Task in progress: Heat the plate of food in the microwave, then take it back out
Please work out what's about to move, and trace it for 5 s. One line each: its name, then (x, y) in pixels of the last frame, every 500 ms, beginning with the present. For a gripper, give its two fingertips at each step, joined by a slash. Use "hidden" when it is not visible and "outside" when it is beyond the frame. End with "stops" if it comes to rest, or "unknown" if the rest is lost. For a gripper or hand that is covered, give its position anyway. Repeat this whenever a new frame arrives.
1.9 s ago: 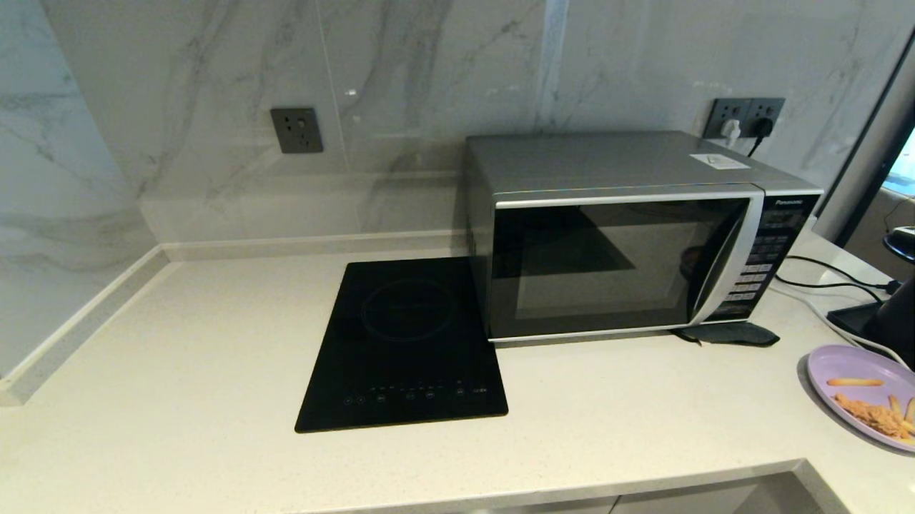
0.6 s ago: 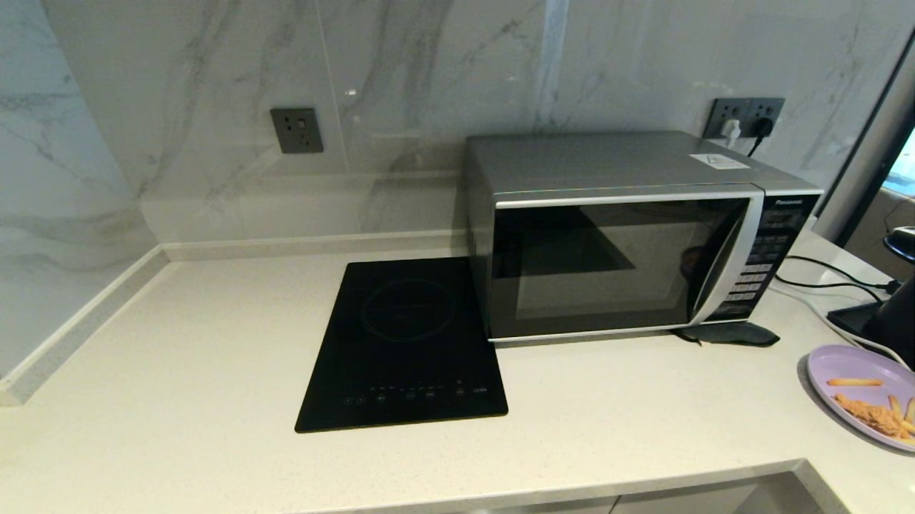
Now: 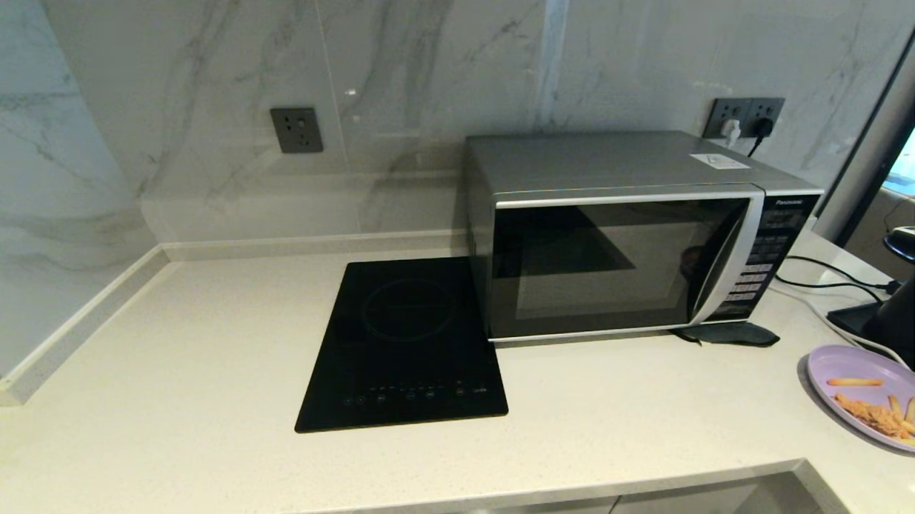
robot's right gripper: outside (892, 255)/outside (777, 257)/(873, 257) (771, 259)/(874, 258) (767, 257)/(872, 254) (754, 232)/(858, 235) (736, 241)/(831, 246) (721, 257)/(807, 262) (705, 259)/(785, 263) (711, 263)/(789, 269) (720, 265)/(774, 270)

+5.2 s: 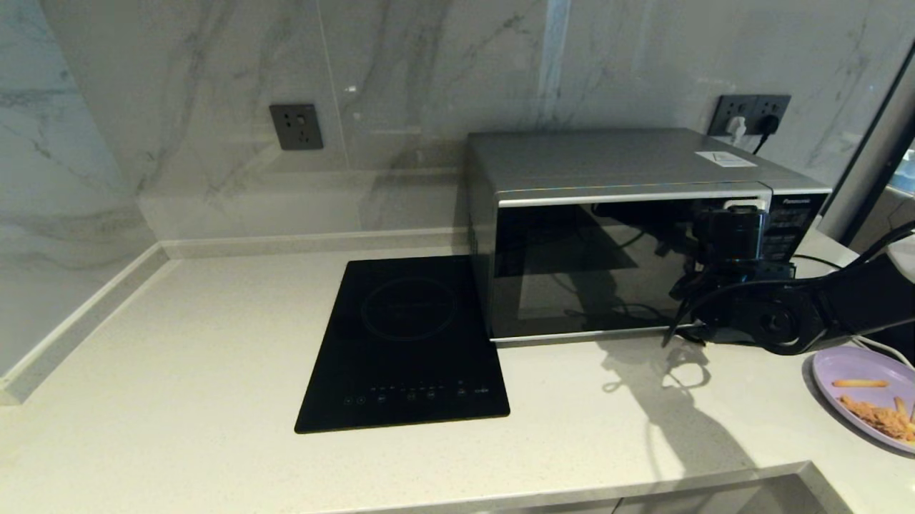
microwave door: (618, 266) (623, 266) (627, 269) (628, 277) (629, 284) (629, 286) (621, 276) (615, 267) stops
robot's right gripper: (724, 267)/(765, 271) (734, 273)/(749, 274) (724, 276)/(740, 277) (712, 297)/(729, 297) (715, 307)/(732, 309) (677, 310)/(736, 313) (661, 299)/(744, 304) (735, 217)/(848, 224) (840, 119)/(856, 118) (757, 170)/(760, 170) (721, 170)/(723, 170)

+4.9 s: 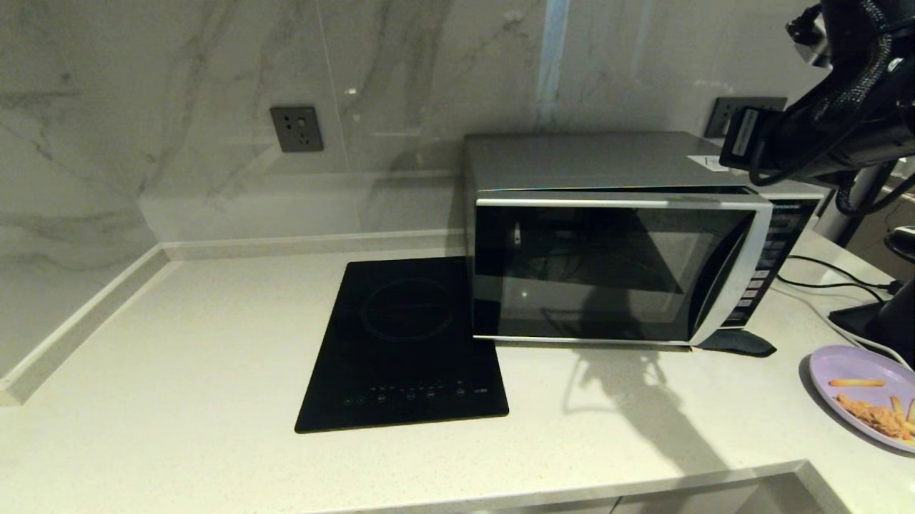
microwave door: (615, 267) (615, 267) (615, 267) (624, 276) (640, 293) (652, 312) (658, 323) (658, 329) (634, 354) (585, 374) (527, 384)
robot's right gripper: (724, 168)/(726, 168) (726, 174)/(728, 175) (730, 192)/(731, 192) (742, 212)/(744, 212) (786, 233)/(788, 233) (830, 263)/(833, 264) (817, 283)/(819, 284) (785, 296)/(787, 296) (757, 335)/(760, 335) (777, 328)/(780, 328) (860, 308)/(863, 309)

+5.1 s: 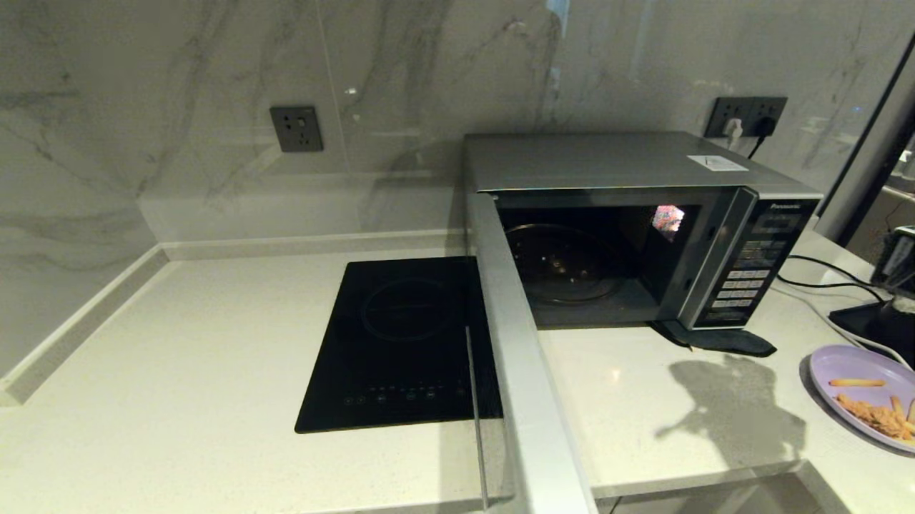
microwave door: (510, 385) (482, 385) (469, 385) stops
robot's right gripper: (894, 308)/(896, 309) outside outside outside outside outside outside (906, 427)/outside (904, 431)/outside outside outside

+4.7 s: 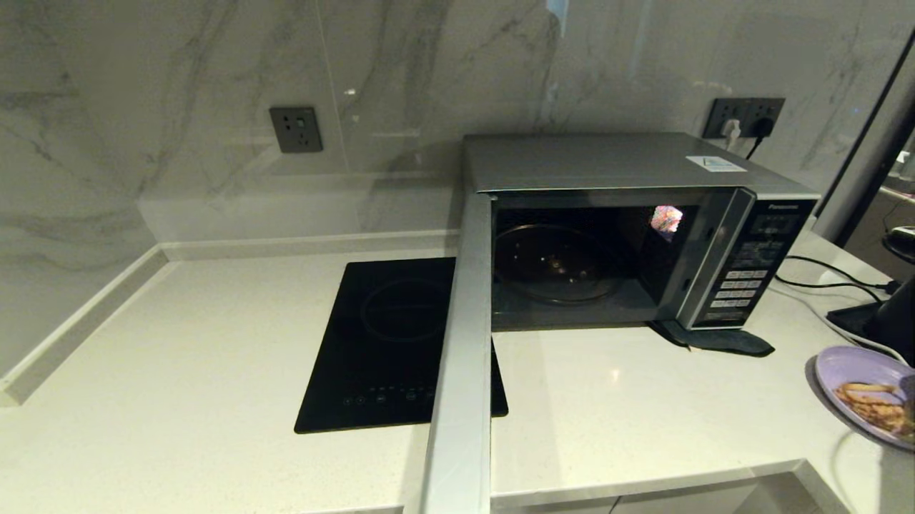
purple plate of chicken and fries: (886, 400) (886, 399) (878, 396) (873, 391) (872, 376) (873, 358) (854, 342) (769, 337) (672, 318) (610, 290) (597, 285)
robot's right gripper: outside outside outside outside outside outside outside (838, 389)/(839, 391) (721, 362)/(723, 364) (650, 321)/(651, 322) (623, 305)/(624, 306)

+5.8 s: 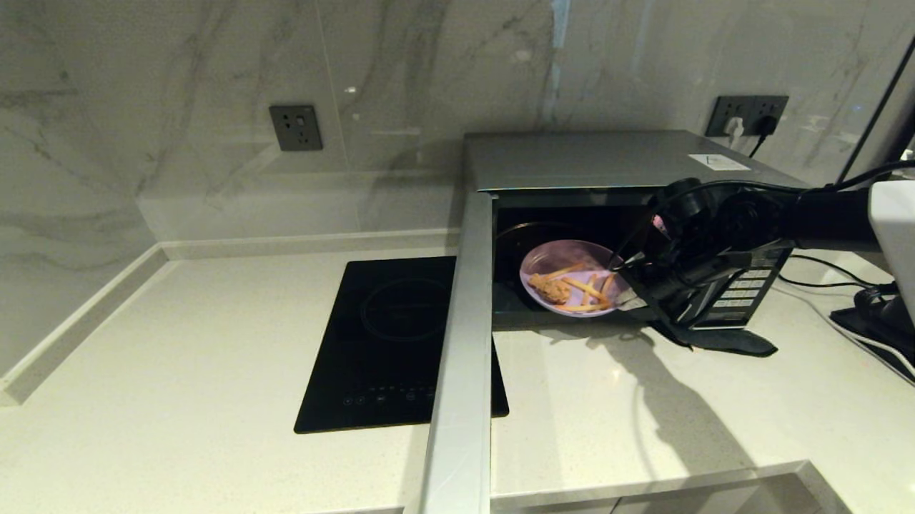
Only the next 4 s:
robot's right gripper: (607, 306)/(608, 307) (601, 298)/(615, 313) (600, 281)/(628, 314) (600, 282)/(634, 320) (615, 270)/(654, 313) (698, 284)/(737, 313) (780, 211)/(781, 212) (671, 218)/(673, 219) (510, 267)/(512, 267)

